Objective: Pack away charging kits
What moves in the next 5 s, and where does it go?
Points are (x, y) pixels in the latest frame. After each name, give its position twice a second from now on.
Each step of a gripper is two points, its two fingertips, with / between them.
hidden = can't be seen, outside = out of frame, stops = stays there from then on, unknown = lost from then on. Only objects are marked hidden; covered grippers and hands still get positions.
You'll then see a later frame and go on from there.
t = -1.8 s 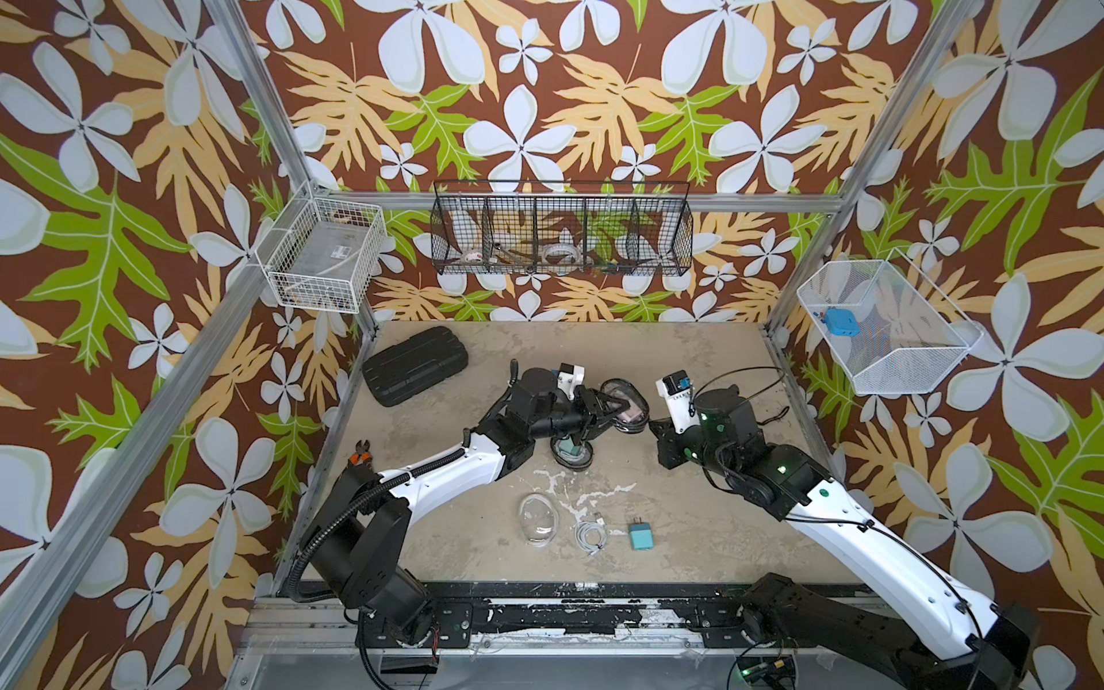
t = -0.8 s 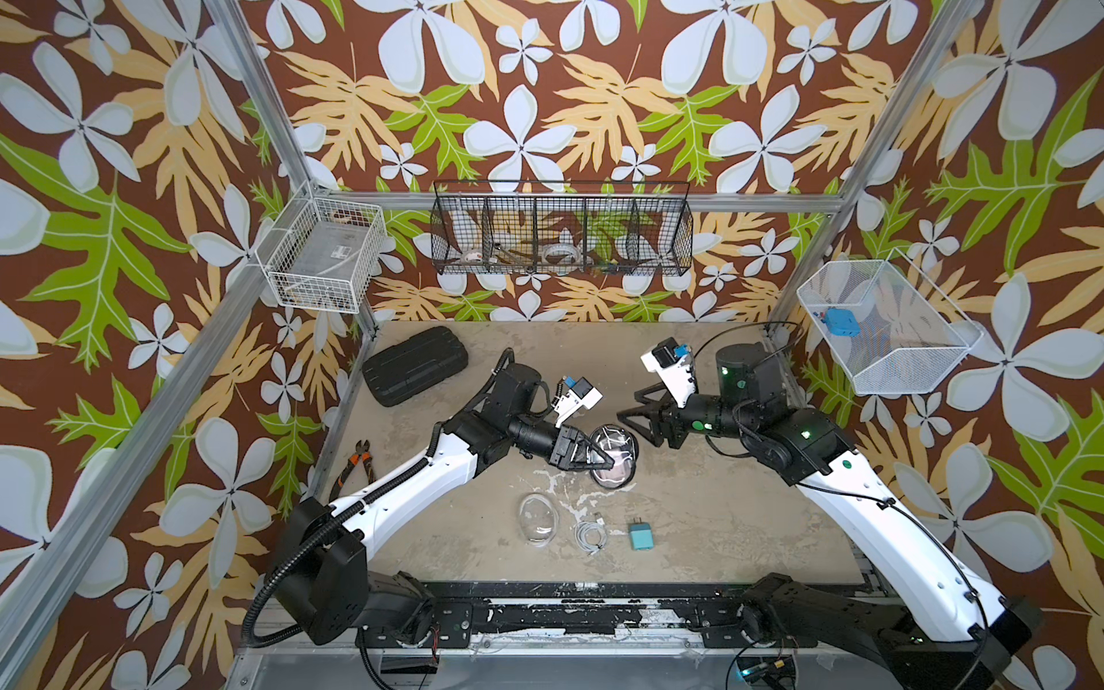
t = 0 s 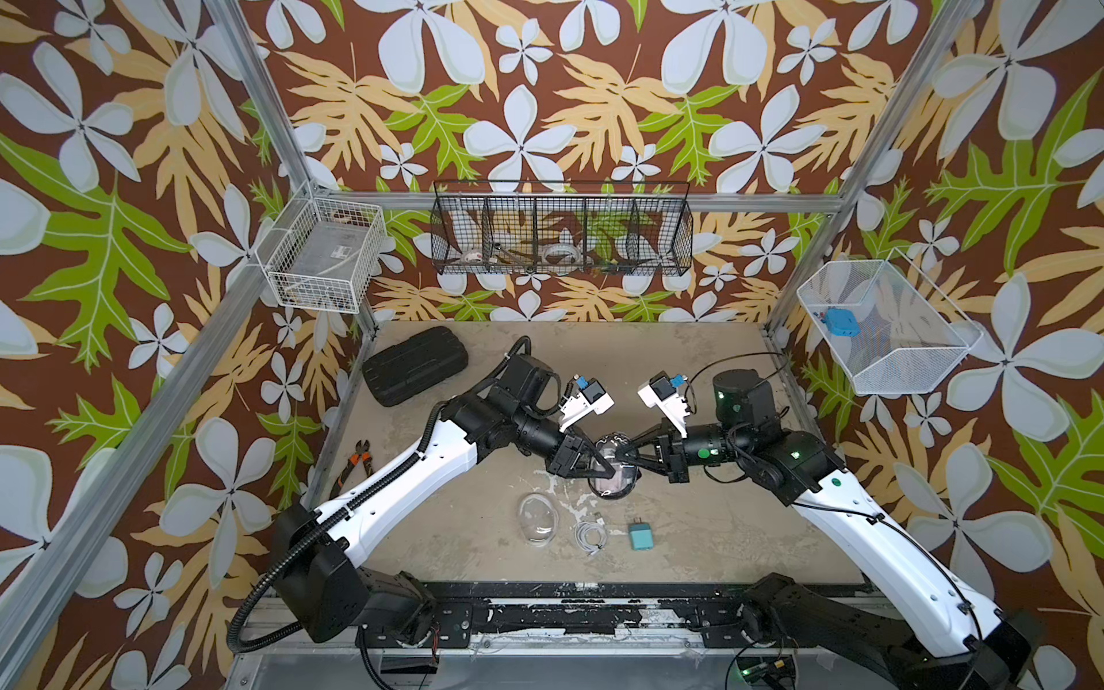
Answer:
black-rimmed pouch with pink charger: (612, 466) (609, 431) (614, 407) (611, 393) (601, 389) (599, 391) (599, 390) (597, 388) (599, 395) (597, 404) (595, 435)
robot's left gripper: (609, 465)/(613, 471) (597, 440)/(601, 444) (608, 415)/(606, 415) (604, 400)/(605, 397) (594, 394)/(596, 387) (593, 398)/(595, 390) (594, 397)/(596, 389) (593, 397)/(595, 389) (593, 401)/(595, 393) (592, 416)/(595, 410) (585, 437)/(590, 438)
robot's right gripper: (616, 456)/(616, 455) (616, 423)/(616, 423) (622, 399)/(622, 399) (626, 399)/(631, 398) (621, 416)/(629, 410) (605, 426)/(613, 418) (603, 424)/(611, 417) (599, 416)/(600, 415) (616, 412)/(617, 412) (625, 394)/(625, 393) (623, 411)/(642, 385)

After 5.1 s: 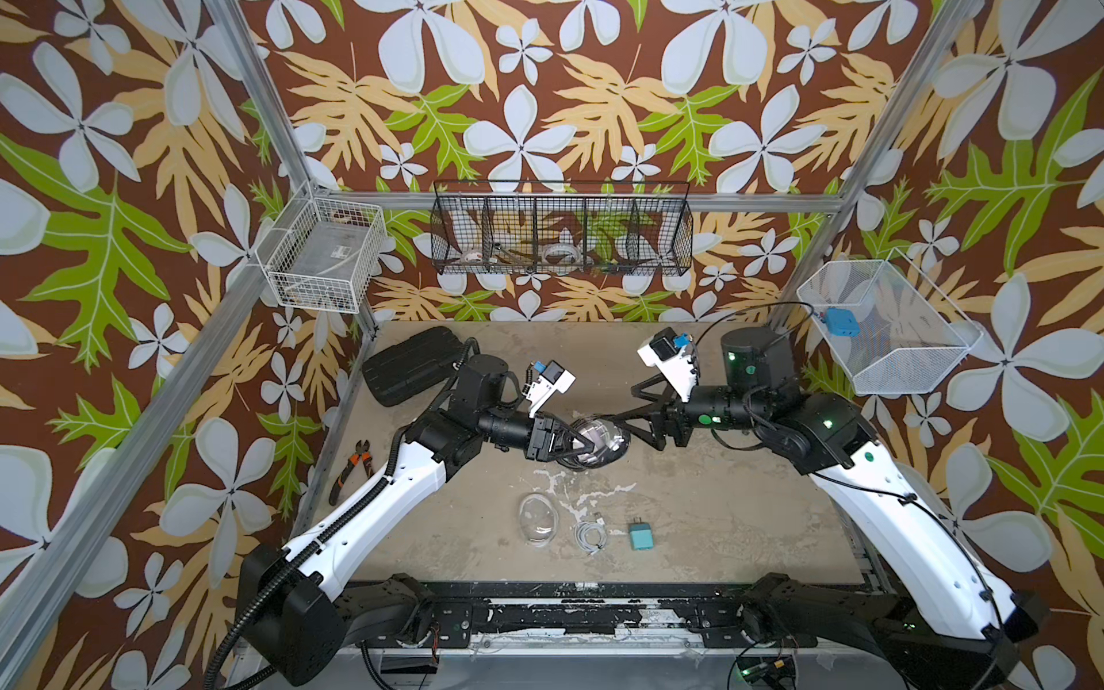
black-rimmed pouch with pink charger: (595, 442) (597, 456) (590, 461) (585, 423) (583, 404) (577, 395) (574, 392) (574, 394) (574, 396) (577, 407) (579, 455)
robot's left gripper: (589, 444)/(593, 447) (593, 459)/(595, 466) (578, 451)/(580, 465) (580, 408)/(580, 413) (579, 392)/(580, 391) (567, 385)/(567, 379) (567, 388)/(567, 381) (567, 389)/(567, 382) (567, 390)/(567, 382) (573, 403)/(575, 398) (578, 450)/(581, 447)
robot's right gripper: (614, 419)/(631, 392) (607, 459)/(609, 442) (601, 454)/(601, 453) (598, 420)/(598, 420) (593, 405)/(594, 406) (604, 417)/(613, 409) (599, 425)/(606, 416) (592, 428)/(598, 421) (605, 413)/(605, 413) (607, 403)/(608, 403) (588, 389)/(588, 388)

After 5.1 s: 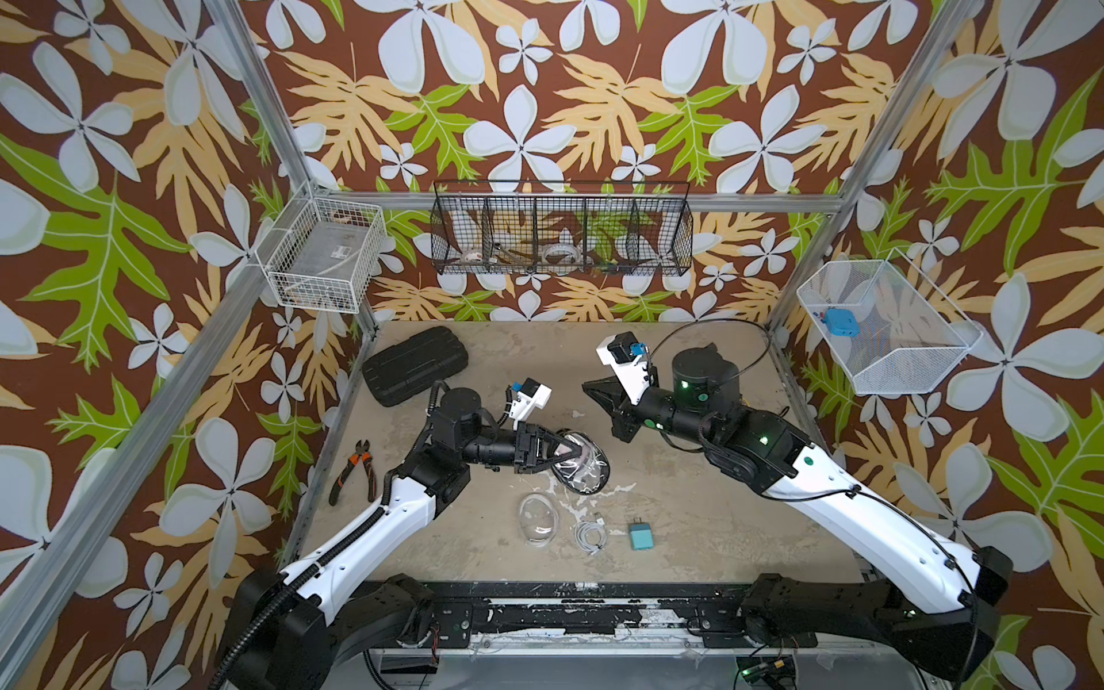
black-rimmed pouch with pink charger: (580, 462) (598, 428) (643, 422) (658, 449) (649, 450) stops
robot's left gripper: (577, 453)/(579, 449) (584, 420)/(583, 417) (645, 418)/(650, 415) (658, 444)/(666, 442) (601, 426)/(626, 429) (535, 493)/(566, 496) (529, 516)/(560, 519) (524, 530)/(557, 534) (529, 534)/(547, 536) (533, 542)/(535, 542) (523, 543)/(553, 553)
robot's right gripper: (584, 387)/(584, 386) (633, 379)/(642, 371) (649, 395)/(672, 383) (644, 404)/(668, 391) (646, 408)/(671, 394) (646, 412)/(672, 400) (650, 418)/(675, 406) (651, 422)/(676, 409) stops

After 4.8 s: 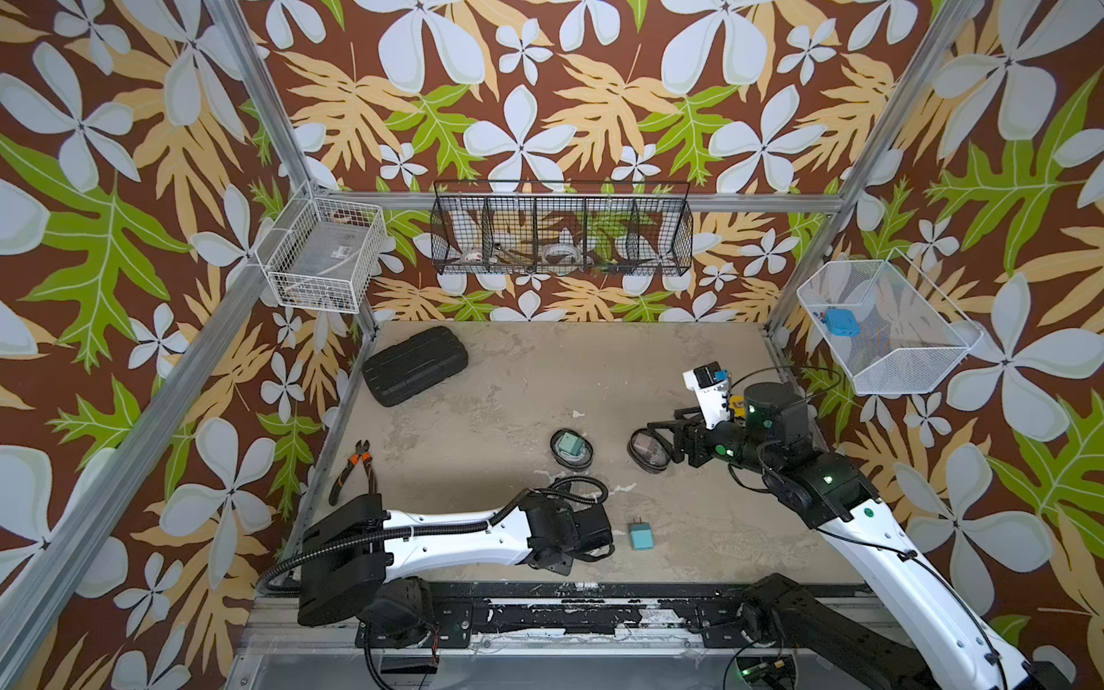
robot's left gripper: (531, 544)/(559, 554) (514, 541)/(541, 553) (509, 538)/(529, 550) (518, 544)/(529, 550) (521, 544)/(523, 545) (539, 528)/(541, 529) (548, 530)/(550, 531) stops
robot's right gripper: (648, 426)/(673, 414) (647, 424)/(672, 412) (645, 424)/(671, 413) (644, 422)/(669, 412) (644, 422)/(669, 412) (632, 472)/(645, 464) (610, 542)/(628, 536) (596, 540)/(614, 536) (597, 537)/(597, 537) (613, 509)/(613, 508) (589, 500)/(589, 500)

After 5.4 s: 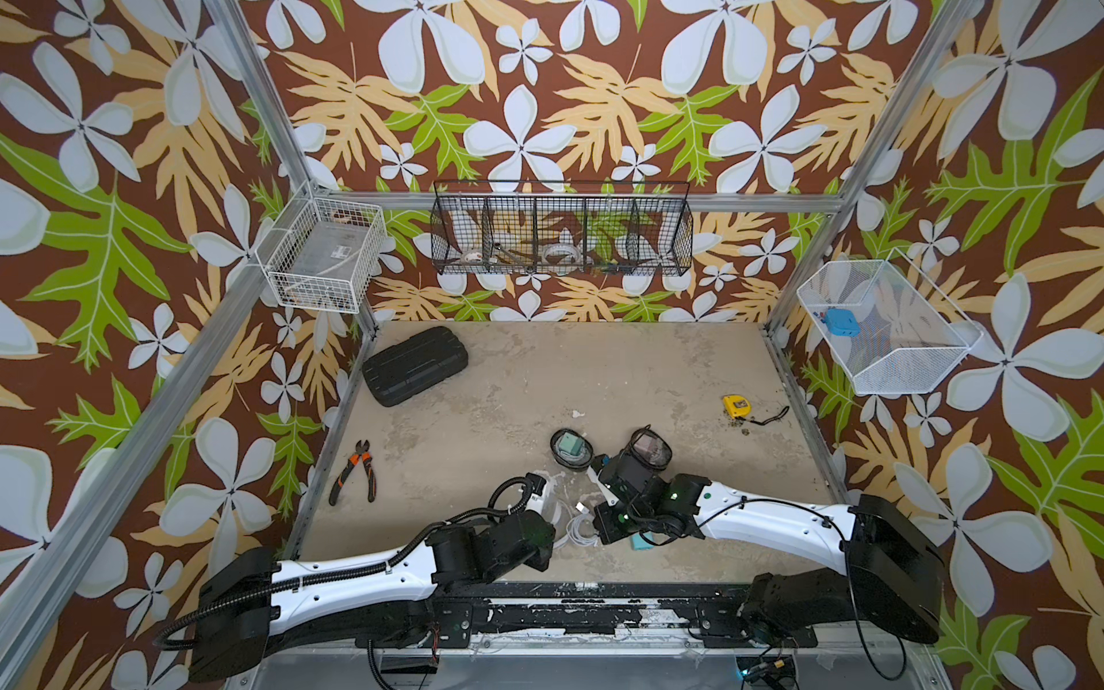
coiled white cable: (585, 526) (570, 525) (560, 530) stops
teal charger block: (640, 536) (640, 536) (640, 536) (640, 536) (640, 536) (640, 536) (640, 536) (640, 536) (608, 530) (577, 523) (568, 528)
robot's right gripper: (595, 525)/(595, 525) (567, 523)/(567, 523) (567, 521)/(568, 521) (557, 516)/(558, 516) (559, 525)/(569, 520) (596, 512)/(618, 505) (631, 529)/(657, 525) (628, 537)/(648, 533) (613, 511)/(624, 509) (568, 509)/(579, 506) (559, 516)/(570, 513)

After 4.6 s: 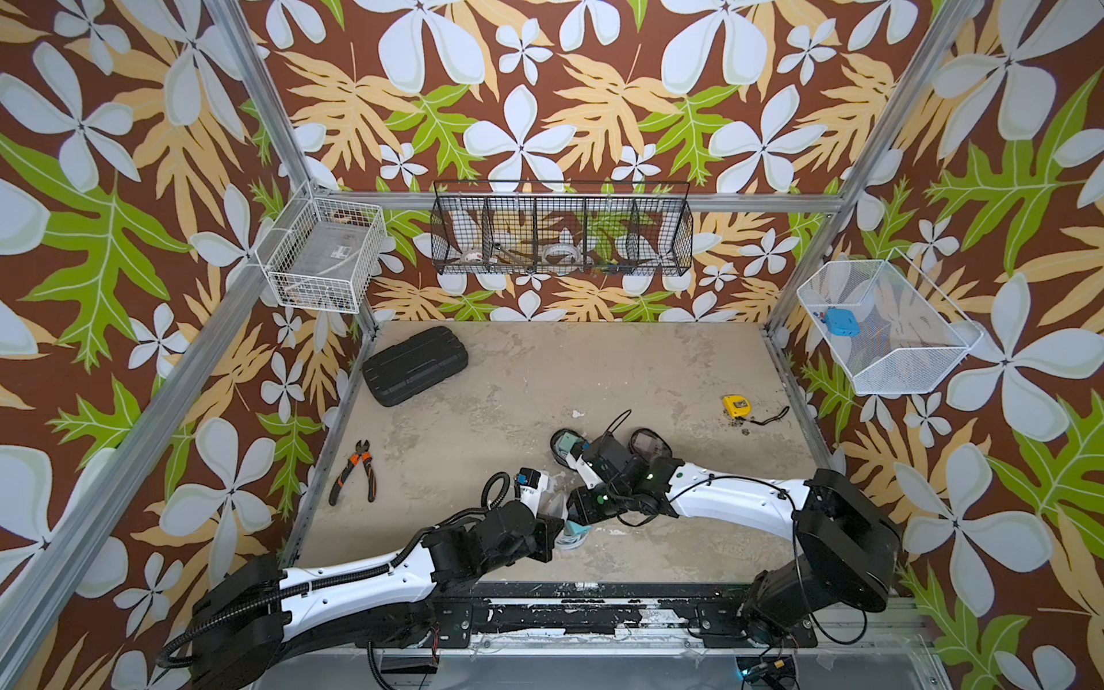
clear white-rimmed pouch: (559, 516) (554, 514) (552, 513) (551, 512) (550, 513) (550, 518) (550, 524) (550, 524) (550, 526) (547, 530) (542, 534)
coiled white cable: (566, 530) (560, 529) (559, 528) (556, 528) (553, 527) (551, 525) (550, 524) (550, 524) (550, 525) (547, 528) (542, 531)
teal charger block: (573, 526) (567, 528) (565, 532) (560, 535) (556, 536) (555, 535) (554, 533) (556, 533) (558, 534) (555, 538) (547, 544)
robot's left gripper: (561, 523)/(563, 523) (560, 525)/(561, 525) (559, 527)/(560, 527) (559, 530)/(560, 530) (555, 532)/(571, 536) (530, 522)/(554, 524) (526, 534)/(546, 535) (534, 538)/(551, 538) (528, 538)/(551, 537) (535, 541)/(554, 537) (540, 544)/(554, 538)
robot's right gripper: (565, 514)/(576, 511) (555, 516)/(568, 513) (566, 525)/(581, 522) (564, 526)/(569, 525) (573, 514)/(583, 511) (555, 520)/(569, 514) (564, 528)/(572, 525) (565, 527)/(565, 527) (571, 528)/(571, 528) (566, 530)/(566, 530) (554, 535)/(554, 535)

